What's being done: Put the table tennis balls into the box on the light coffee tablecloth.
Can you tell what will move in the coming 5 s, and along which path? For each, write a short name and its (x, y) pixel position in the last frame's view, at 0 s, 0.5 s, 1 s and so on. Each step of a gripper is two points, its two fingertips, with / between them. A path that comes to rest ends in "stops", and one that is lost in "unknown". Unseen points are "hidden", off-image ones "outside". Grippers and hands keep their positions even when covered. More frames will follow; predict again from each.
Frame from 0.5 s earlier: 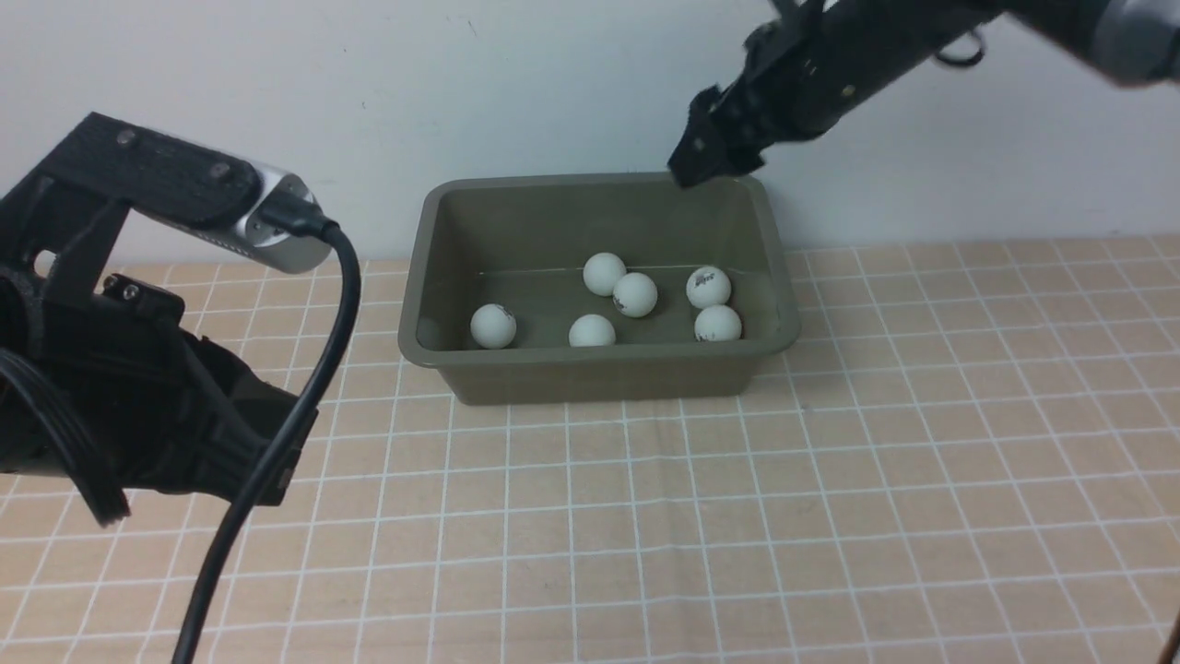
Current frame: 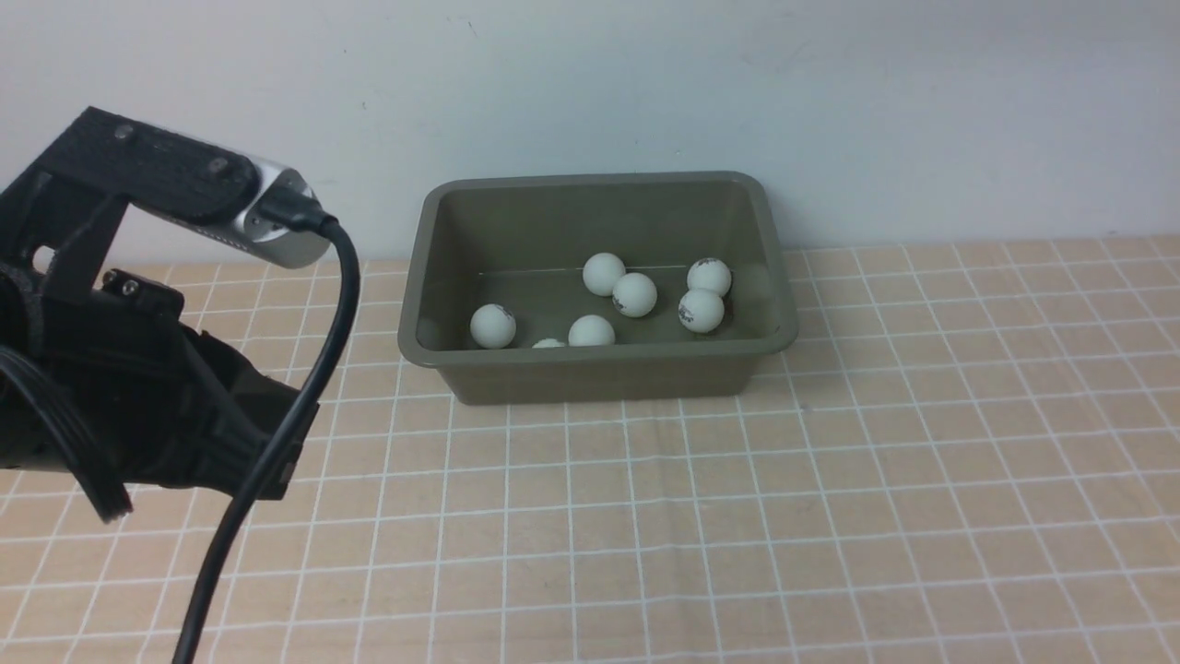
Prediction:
robot's left gripper: (302, 419)/(302, 419) (305, 396)/(305, 396) (306, 393)/(306, 393) (306, 393)/(306, 393) (309, 391)/(309, 391) (356, 381)/(356, 381) (351, 349)/(351, 349) outside (7, 513)/(7, 513) (75, 659)/(75, 659) outside
robot's right gripper: outside (1176, 134)/(1177, 134) outside outside outside stops

